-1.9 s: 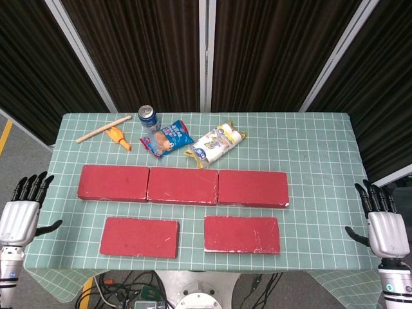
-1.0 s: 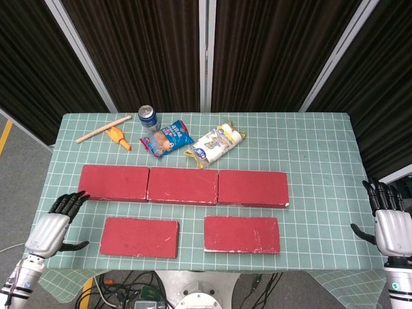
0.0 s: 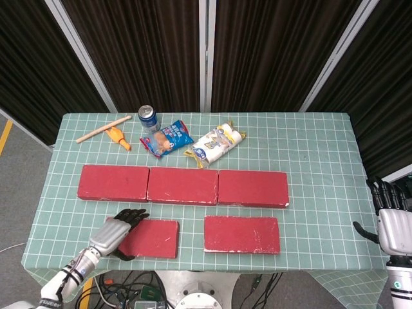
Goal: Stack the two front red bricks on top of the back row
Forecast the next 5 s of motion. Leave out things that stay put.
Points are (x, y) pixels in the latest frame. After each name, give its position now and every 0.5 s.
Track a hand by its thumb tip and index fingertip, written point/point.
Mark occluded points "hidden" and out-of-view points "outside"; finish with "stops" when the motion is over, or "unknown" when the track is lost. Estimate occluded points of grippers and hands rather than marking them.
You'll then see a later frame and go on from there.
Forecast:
red brick: (140, 238) (140, 238) (140, 238) (139, 238) (134, 212) (139, 186) (143, 180) (147, 182) stops
left robot hand: (134, 257)/(149, 215) (144, 260)/(160, 218) (146, 259)/(162, 217) (145, 259)/(160, 216) (142, 233)/(155, 189) (146, 206)/(160, 163) (149, 198)/(162, 158) (153, 199)/(166, 159) stops
right robot hand: (354, 222)/(368, 180) (356, 221)/(370, 182) (356, 221)/(371, 181) (357, 220)/(373, 181) (360, 218)/(378, 179) (363, 218)/(380, 177) (364, 217)/(381, 176) stops

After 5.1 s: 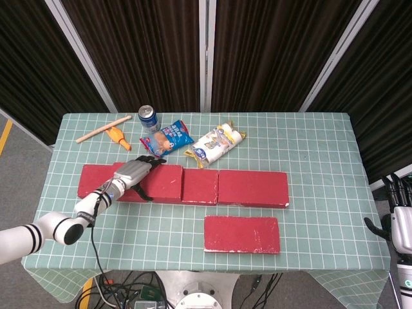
left robot hand: (152, 200)/(166, 160) (151, 198)/(166, 160) (152, 200)/(168, 162) (152, 200)/(168, 162) (152, 199)/(168, 161) (140, 197)/(155, 155) (72, 205)/(66, 158) (57, 218)/(46, 172) (49, 222)/(36, 177) (47, 224)/(34, 178) (48, 224)/(33, 178)
right robot hand: (365, 218)/(383, 177) (364, 218)/(382, 177) (364, 218)/(382, 177) (365, 218)/(383, 177) (365, 218)/(383, 177) (359, 222)/(373, 179) (315, 243)/(308, 196) (282, 256)/(264, 213) (260, 257)/(240, 217) (252, 255)/(233, 216) (249, 253)/(230, 211)

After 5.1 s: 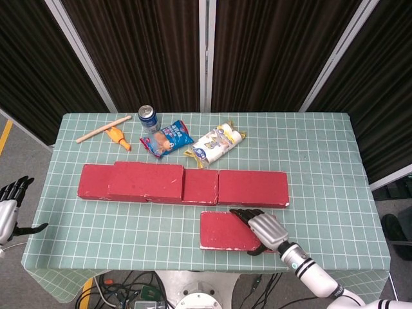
red brick with chipped white edge: (238, 232) (239, 188) (230, 182) (223, 184) (221, 184) (220, 185) (219, 184) stops
right robot hand: (248, 252)/(230, 211) (248, 209)/(229, 167) (240, 201)/(221, 162) (233, 202)/(215, 163) (231, 201)/(213, 163) (230, 201)/(212, 163) (229, 201)/(210, 163) (228, 200)/(209, 162) stops

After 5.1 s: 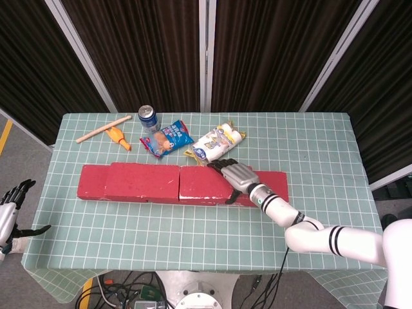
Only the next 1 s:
left robot hand: (50, 226)/(35, 181) (48, 225)/(32, 180) (40, 222)/(19, 176)
right robot hand: (226, 203)/(207, 165) (230, 201)/(212, 160) (300, 198)/(293, 152)

